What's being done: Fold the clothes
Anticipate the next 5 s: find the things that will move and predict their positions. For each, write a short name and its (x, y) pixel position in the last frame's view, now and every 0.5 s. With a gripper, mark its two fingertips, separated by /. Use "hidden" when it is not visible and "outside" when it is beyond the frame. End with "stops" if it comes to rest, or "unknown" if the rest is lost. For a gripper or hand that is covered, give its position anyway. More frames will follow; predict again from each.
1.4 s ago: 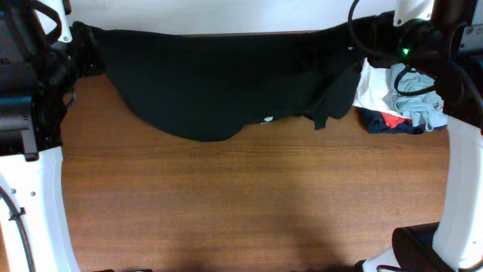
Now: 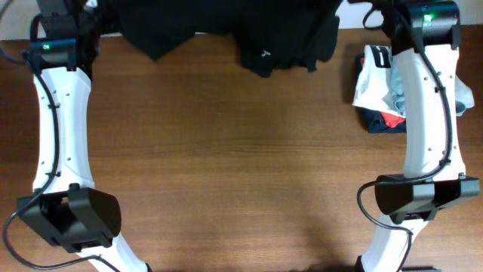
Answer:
black shirt: (234, 23) (232, 50) (231, 77) (232, 99) (233, 112) (230, 122) (225, 123) (221, 124) stops
robot's left gripper: (102, 11)/(104, 10) (102, 82)/(103, 82) (106, 117)/(108, 116) (107, 133)/(109, 132) (124, 170)/(126, 170) (128, 165)/(130, 165) (131, 161)/(132, 160) (118, 168)/(143, 158) (101, 122)/(131, 110) (105, 83)/(133, 75) (123, 93)/(147, 87)
robot's right gripper: outside (340, 52)/(340, 52) (343, 87)/(343, 87) (348, 114)/(349, 114) (349, 152)/(350, 152) (342, 159)/(343, 159) (331, 135)/(331, 135) (304, 132)/(333, 132) (306, 85)/(339, 82) (307, 80)/(340, 77) (307, 85)/(340, 82)

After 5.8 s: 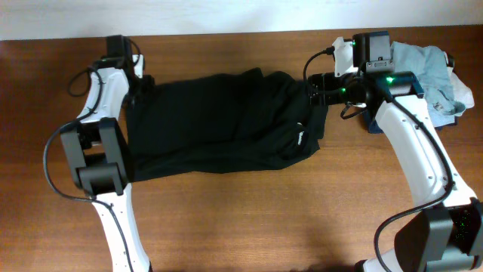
black shirt: (221, 124) (221, 124) (221, 124) (221, 124) (223, 123) (224, 121) (223, 122) (223, 122) (223, 122) (223, 120) (220, 108)
robot's left gripper: (132, 95)/(152, 93) (142, 93)/(142, 93) (140, 96)/(140, 96) (131, 89)/(131, 89) (129, 90)/(129, 90) (125, 90)/(125, 90) (124, 90)/(124, 90) (124, 92)/(124, 92) (124, 92)/(124, 92) (124, 92)/(124, 92) (121, 83)/(121, 83)
robot's right gripper: (307, 89)/(341, 85) (307, 87)/(340, 83) (302, 73)/(330, 68) (295, 85)/(317, 82) (312, 95)/(314, 95) (334, 100)/(346, 102) (330, 65)/(344, 66) (287, 69)/(301, 68) (282, 75)/(295, 74) (287, 75)/(287, 75) (300, 43)/(300, 43)

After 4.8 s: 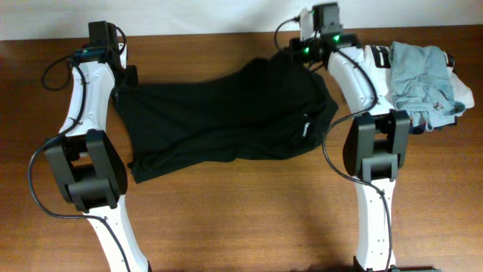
black shirt: (223, 118) (222, 113) (227, 121) (231, 128) (232, 128) (232, 128) (232, 128) (226, 128) (218, 128) (210, 127) (212, 126)
robot's left gripper: (123, 87)/(123, 87) (119, 79)/(119, 79) (121, 103)/(121, 103) (122, 118)/(122, 118) (119, 132)/(137, 131) (108, 131)/(138, 125) (122, 141)/(149, 134) (128, 158)/(152, 151) (142, 149)/(142, 148) (104, 143)/(105, 143) (112, 125)/(113, 124)
robot's right gripper: (293, 49)/(293, 49) (306, 52)/(306, 52) (313, 84)/(313, 84) (324, 93)/(325, 93) (319, 104)/(333, 105) (317, 102)/(343, 103) (315, 83)/(345, 82) stops

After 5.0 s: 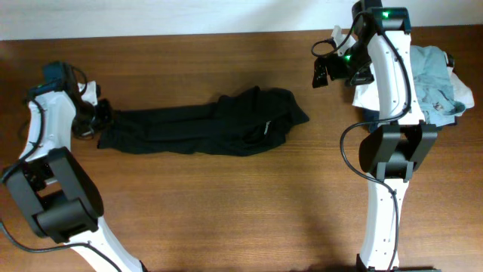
black shirt: (211, 126) (222, 124) (229, 124) (229, 124) (229, 124) (229, 124) (229, 124) (229, 124) (229, 124) (230, 124) (236, 122)
robot's left gripper: (111, 126)/(112, 126) (152, 106)/(154, 106) (182, 106)/(192, 108) (181, 105)/(205, 111) (182, 108)/(204, 116) (197, 114)/(204, 118) (204, 122)/(204, 122) (215, 137)/(216, 138) (189, 109)/(214, 119) (169, 97)/(198, 107) (148, 93)/(178, 101)
robot's right gripper: (314, 86)/(344, 85) (314, 85)/(344, 85) (314, 86)/(344, 85) (314, 86)/(344, 85) (314, 86)/(344, 85) (314, 86)/(345, 86) (314, 87)/(345, 86) (312, 90)/(343, 89) (293, 112)/(318, 116) (290, 119)/(303, 121) (308, 115)/(308, 115)

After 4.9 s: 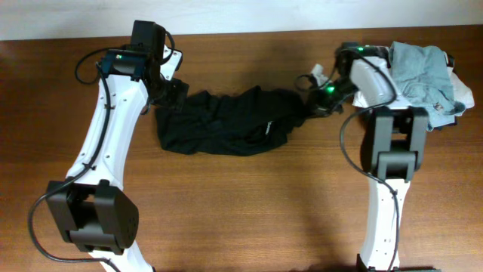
black shirt: (231, 123) (254, 116) (248, 114) (230, 119) (212, 123) (207, 126) (208, 124) (209, 123) (209, 123) (207, 124) (198, 130)
robot's left gripper: (149, 93)/(179, 101) (139, 93)/(170, 99) (138, 90)/(169, 96) (118, 87)/(150, 90) (118, 85)/(150, 88) (107, 85)/(140, 86) (97, 86)/(130, 85) (90, 85)/(123, 83) stops
robot's right gripper: (303, 116)/(304, 116) (325, 96)/(325, 96) (274, 91)/(274, 91) (220, 99)/(220, 99) (190, 117)/(191, 117) (180, 130)/(183, 127) (176, 131)/(201, 112) (209, 88)/(234, 74) (207, 103)/(220, 95) (208, 94)/(208, 94) (166, 120)/(166, 120)

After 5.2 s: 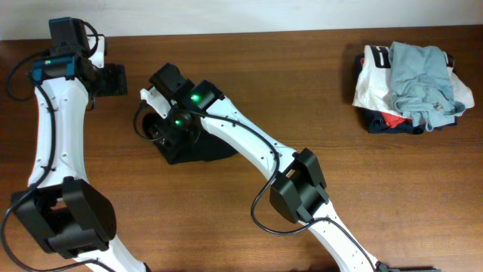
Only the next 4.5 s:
black shirt: (193, 133) (195, 133) (195, 133) (194, 133) (192, 132) (187, 136) (182, 140) stops
robot's left gripper: (88, 86)/(121, 83) (88, 86)/(121, 83) (77, 89)/(110, 85) (77, 89)/(110, 85) (78, 89)/(111, 84) (78, 89)/(112, 84) (78, 87)/(111, 83) (95, 93)/(125, 88) (178, 101)/(179, 101) (192, 144)/(192, 144)
robot's right gripper: (156, 140)/(174, 122) (185, 130)/(211, 110) (188, 141)/(219, 128) (180, 133)/(202, 129) (189, 137)/(192, 136) (183, 144)/(183, 144) (157, 174)/(185, 157) (198, 91)/(234, 82) (266, 68)/(297, 71) (260, 75)/(291, 76)

